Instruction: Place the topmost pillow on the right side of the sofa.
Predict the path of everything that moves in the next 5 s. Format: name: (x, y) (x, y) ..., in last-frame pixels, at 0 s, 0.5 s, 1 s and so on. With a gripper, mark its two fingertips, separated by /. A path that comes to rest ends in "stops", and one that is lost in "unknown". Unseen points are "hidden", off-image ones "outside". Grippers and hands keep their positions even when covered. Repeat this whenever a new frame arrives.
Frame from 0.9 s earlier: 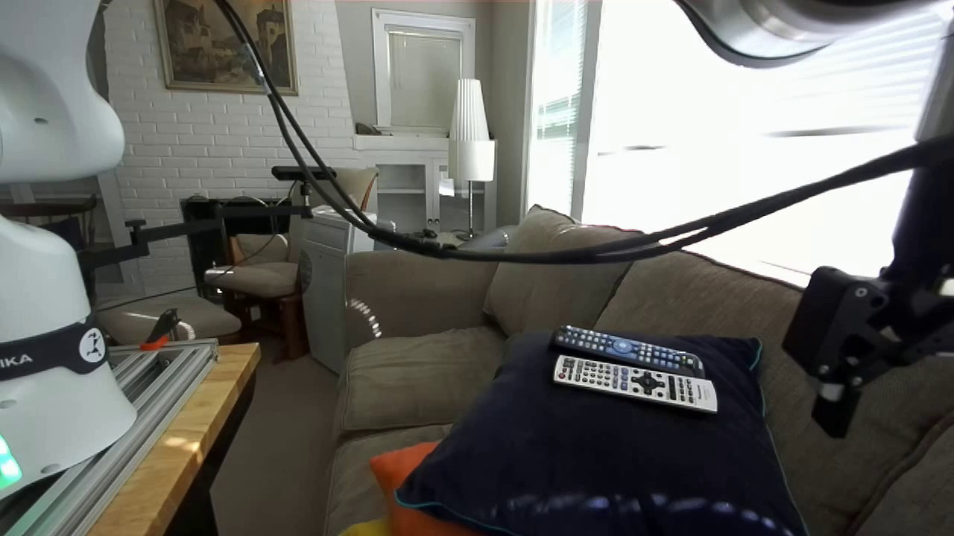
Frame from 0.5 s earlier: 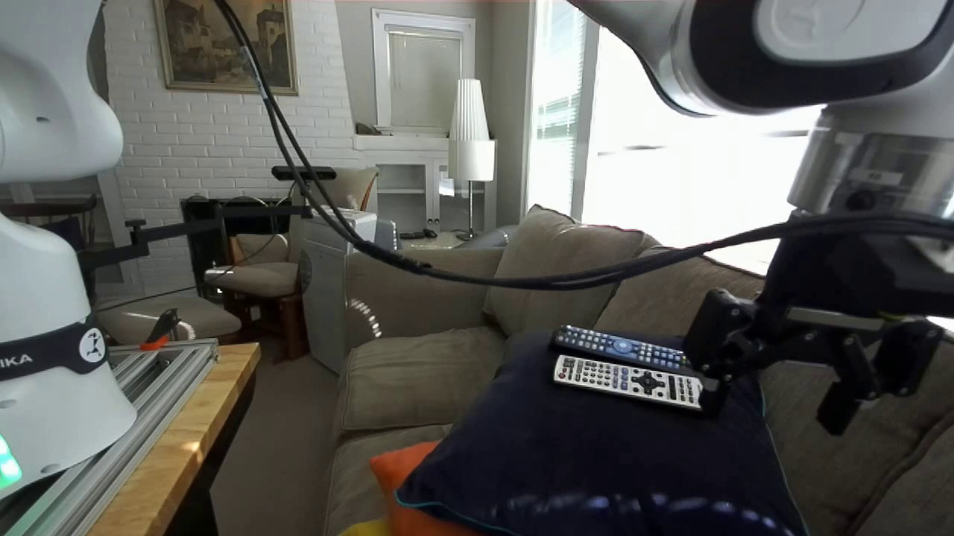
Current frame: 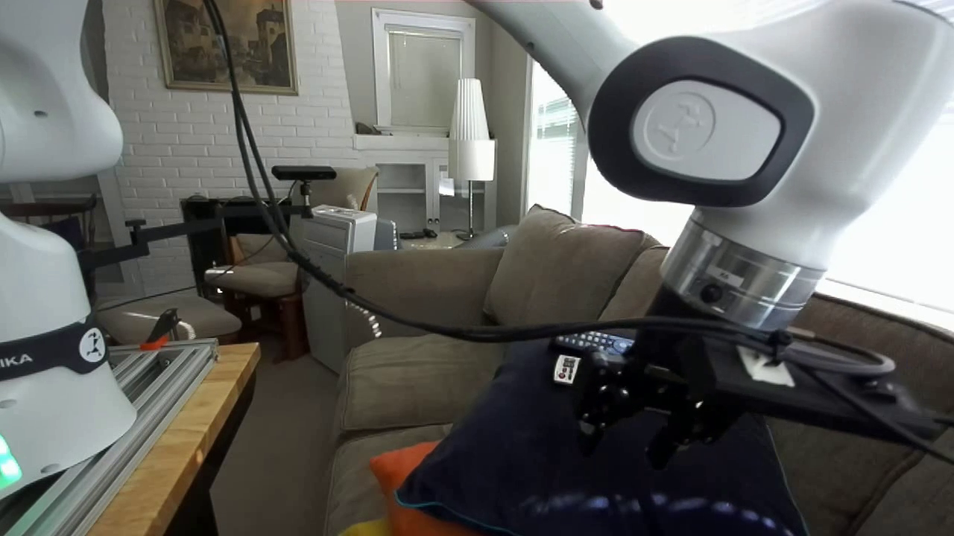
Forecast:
gripper: (655, 464)/(587, 451) (546, 510)/(525, 508) outside outside outside outside outside outside outside outside outside/(872, 487)

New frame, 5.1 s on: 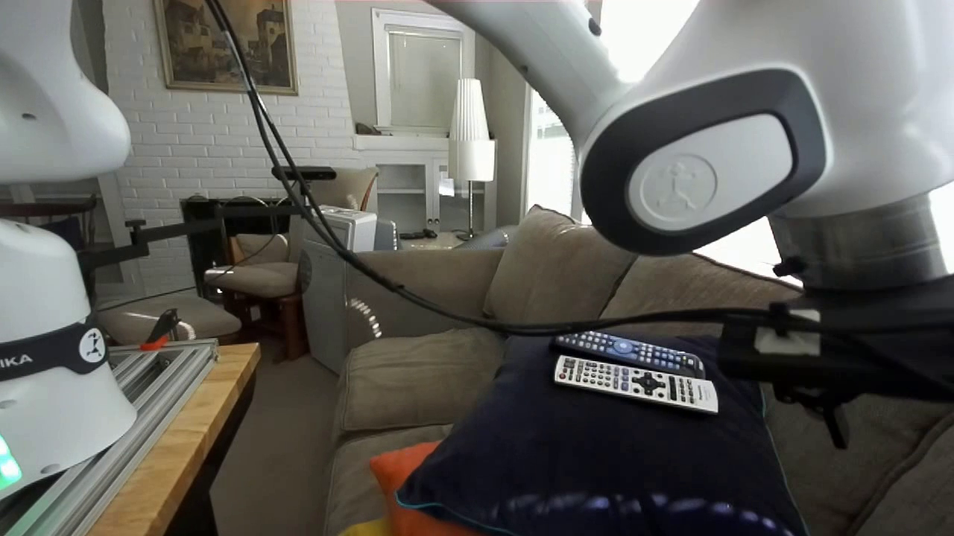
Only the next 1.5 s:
gripper: outside/(851, 449) (900, 371)/(750, 340) (658, 244)/(581, 224) (607, 224)/(543, 206)

